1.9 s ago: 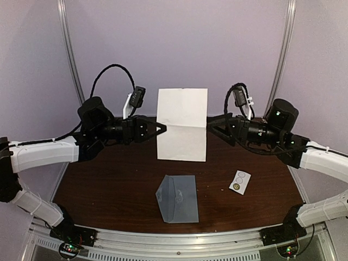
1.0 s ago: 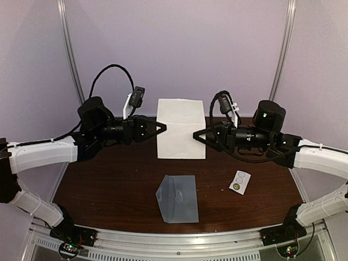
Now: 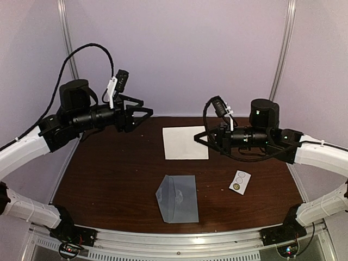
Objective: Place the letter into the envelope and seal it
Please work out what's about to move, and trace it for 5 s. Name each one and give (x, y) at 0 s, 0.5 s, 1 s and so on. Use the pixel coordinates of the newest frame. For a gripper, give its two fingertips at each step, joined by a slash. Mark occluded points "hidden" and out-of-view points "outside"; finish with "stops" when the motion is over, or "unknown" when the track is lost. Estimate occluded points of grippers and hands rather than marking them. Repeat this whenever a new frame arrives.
white paper letter: (185, 143) (185, 153) (184, 156) (182, 153) (182, 150) (187, 139) (189, 133) (185, 147) (178, 171) (180, 175) (181, 176)
robot's left gripper: (144, 104)/(153, 113) (176, 150)/(178, 158) (177, 158)/(177, 159) (173, 158)/(173, 158) (175, 154)/(175, 154) (169, 147)/(170, 155) (171, 141)/(171, 143) (168, 147)/(168, 147) (162, 171)/(162, 171) (165, 173)/(165, 173) (163, 175)/(163, 175)
robot's right gripper: (195, 138)/(195, 138) (192, 151)/(192, 151) (193, 150)/(196, 144) (199, 149)/(204, 138) (193, 149)/(194, 146) (199, 138)/(199, 138) (202, 131)/(202, 131) (206, 135)/(208, 130) (194, 145)/(203, 134) (185, 172)/(190, 163) (184, 167)/(184, 167)

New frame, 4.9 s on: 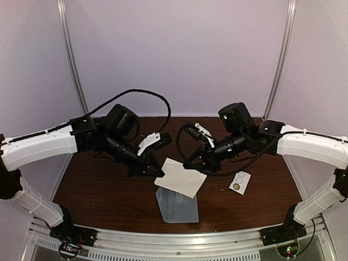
white paper letter: (181, 178) (182, 166) (176, 142) (173, 127) (173, 131) (162, 171) (159, 194) (160, 195) (160, 198) stops
robot's left gripper: (163, 175)/(163, 175) (155, 148)/(162, 162) (163, 134)/(166, 142) (165, 131)/(165, 133) (165, 132)/(165, 132) (157, 168)/(157, 168) (155, 191)/(155, 191) (156, 192)/(156, 192) (155, 195)/(155, 195) stops
robot's right gripper: (184, 167)/(184, 167) (189, 156)/(189, 156) (193, 121)/(193, 121) (189, 120)/(189, 120) (188, 124)/(189, 121) (192, 153)/(203, 152) (190, 185)/(202, 187) (190, 192)/(202, 195) (189, 197)/(202, 199) (187, 197)/(199, 199) (186, 197)/(198, 199)

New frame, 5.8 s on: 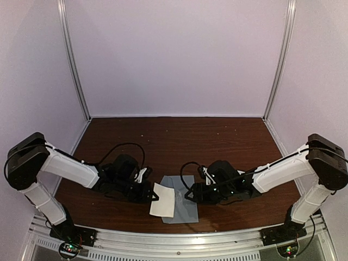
white paper letter: (164, 201) (167, 200) (172, 201) (176, 200) (170, 199) (171, 200) (175, 201) (180, 202) stops
robot's left gripper: (158, 198)/(158, 198) (161, 197)/(161, 197) (166, 199)/(166, 199) (171, 198)/(171, 198) (162, 196)/(168, 196) (163, 198)/(163, 198) (168, 199)/(168, 199) (172, 202)/(172, 201) (171, 198)/(176, 197) (164, 195)/(172, 196) (166, 194)/(171, 194)

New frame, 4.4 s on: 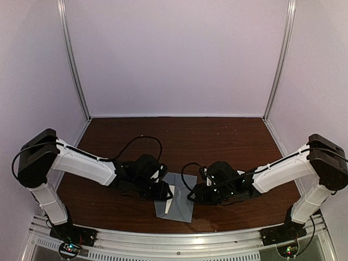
sticker sheet with gold seal: (240, 182) (240, 182) (240, 182) (240, 182) (240, 182) (240, 182) (240, 182) (240, 182) (240, 183) (227, 186) (214, 190)
robot's left gripper: (164, 196)/(172, 196) (166, 194)/(171, 194) (168, 194)/(171, 194) (171, 194)/(172, 194) (173, 194)/(174, 194) (164, 174)/(174, 174) (143, 166)/(157, 165) (143, 167)/(157, 166) (143, 168)/(158, 166) (145, 167)/(159, 166) (162, 172)/(176, 171)
robot's right gripper: (188, 198)/(197, 199) (189, 198)/(198, 199) (188, 197)/(196, 199) (188, 197)/(195, 198) (188, 197)/(195, 198) (188, 191)/(200, 192) (214, 168)/(232, 171) (227, 171)/(244, 175) (222, 177)/(237, 181) (203, 183)/(216, 186) (198, 177)/(213, 180)

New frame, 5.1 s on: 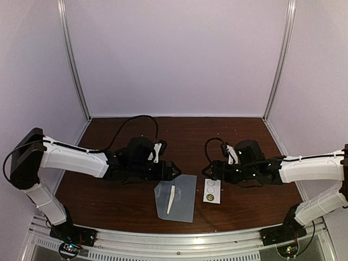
sticker sheet with gold seal: (212, 191) (212, 191) (212, 191) (212, 190) (212, 188) (210, 176) (209, 164) (207, 160) (207, 158) stops
robot's left gripper: (167, 173)/(181, 173) (197, 182)/(208, 182) (204, 190)/(213, 190) (205, 190)/(214, 191) (207, 191)/(211, 192) (208, 192)/(209, 192) (206, 164)/(206, 164) (202, 165)/(202, 165) (202, 163)/(202, 163) (187, 149)/(193, 152) (194, 166)/(198, 168)
robot's right gripper: (203, 172)/(217, 176) (215, 180)/(226, 184) (214, 184)/(223, 188) (211, 183)/(219, 188) (210, 183)/(217, 188) (211, 183)/(218, 188) (216, 162)/(224, 168) (208, 157)/(210, 158) (205, 160)/(205, 160) (207, 156)/(207, 156) (207, 156)/(207, 156)

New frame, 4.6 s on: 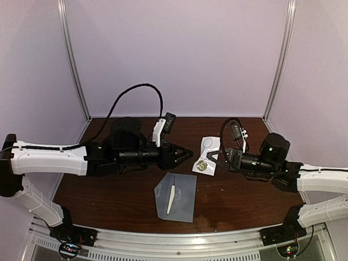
robot's left gripper: (187, 152)/(192, 154) (194, 168)/(198, 169) (196, 168)/(200, 169) (196, 169)/(201, 170) (198, 167)/(201, 168) (199, 166)/(201, 166) (196, 166)/(200, 166) (197, 164)/(201, 165) (198, 166)/(200, 166) stops

